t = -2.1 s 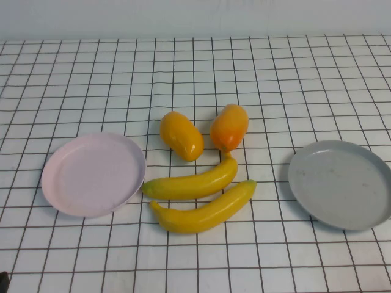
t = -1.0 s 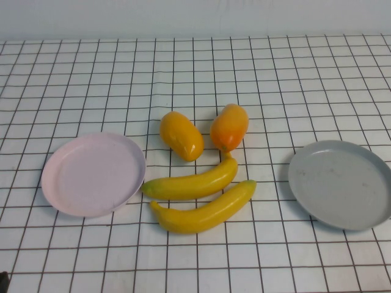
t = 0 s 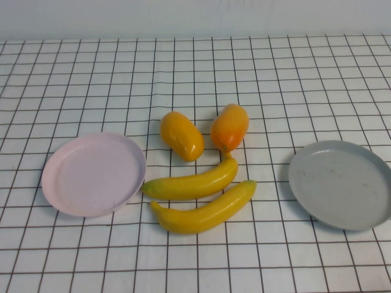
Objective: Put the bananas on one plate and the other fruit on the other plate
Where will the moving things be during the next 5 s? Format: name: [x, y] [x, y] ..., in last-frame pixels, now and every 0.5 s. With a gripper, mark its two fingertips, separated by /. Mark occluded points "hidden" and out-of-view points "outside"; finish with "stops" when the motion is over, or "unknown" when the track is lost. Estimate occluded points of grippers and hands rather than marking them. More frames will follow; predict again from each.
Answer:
yellow mango: [181, 136] [181, 136] [181, 136] [181, 136] [181, 136] [182, 135] [183, 133] [184, 131] [169, 106] [98, 146] [81, 160]
robot's left gripper: outside outside [3, 192]/[3, 192] [79, 148]/[102, 159] [157, 108]/[195, 111] [174, 131]/[208, 129] [168, 129]/[202, 129] [170, 142]/[203, 140] [158, 115]/[184, 120] [81, 154]/[111, 161] [59, 171]/[88, 180]

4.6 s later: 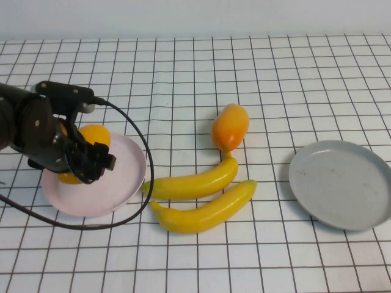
yellow mango: [84, 154] [80, 161] [76, 169] [72, 176] hidden hidden [75, 176] [74, 176] [72, 176] stops
orange mango: [230, 128] [230, 128] [230, 128] [230, 128] [230, 128] [232, 129] [213, 109] [156, 119] [125, 160] [123, 175] [124, 173]
robot's left gripper: [70, 163]/[100, 169] [54, 173]/[83, 183] [48, 172]/[87, 184] [148, 65]/[185, 86] [215, 105]/[244, 125] [219, 124]/[246, 144] [216, 121]/[239, 139] [132, 85]/[163, 101] [106, 163]/[140, 177] [86, 159]/[125, 173] [104, 116]/[130, 125]

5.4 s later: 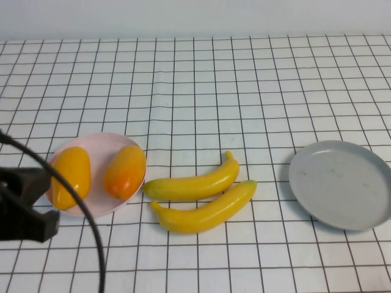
robot's left gripper: [45, 175]/[46, 176] outside outside outside outside stops
robot's right gripper: outside outside outside outside outside outside outside outside outside outside [281, 208]/[290, 182]

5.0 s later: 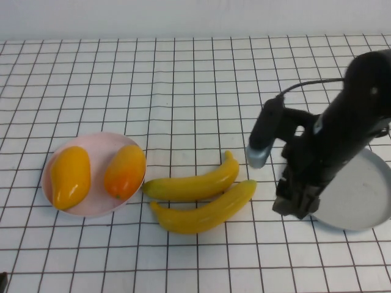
yellow banana: [195, 183] [201, 175] [207, 168] [213, 164] [213, 164] [213, 164] [213, 162] [213, 159] [270, 171] [327, 182] [326, 186]
yellow banana: [205, 212] [213, 210] [232, 202] [297, 176] [372, 180] [371, 187] stops
robot's right gripper: [281, 208]/[290, 182] [222, 225]/[221, 191] [219, 224]/[219, 205] [286, 180]/[302, 166] [357, 181]/[376, 174] [351, 170]/[378, 160] [229, 131]/[247, 115] [219, 182]/[229, 165] [248, 128]/[263, 119] [308, 195]/[327, 190] [314, 186]/[337, 180]

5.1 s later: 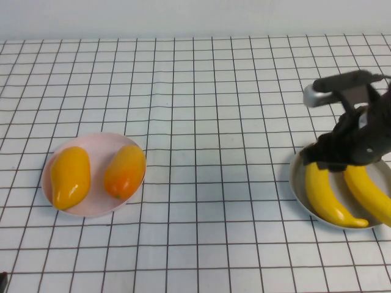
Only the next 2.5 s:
robot's right gripper: [319, 165]/[336, 161] outside outside outside outside outside

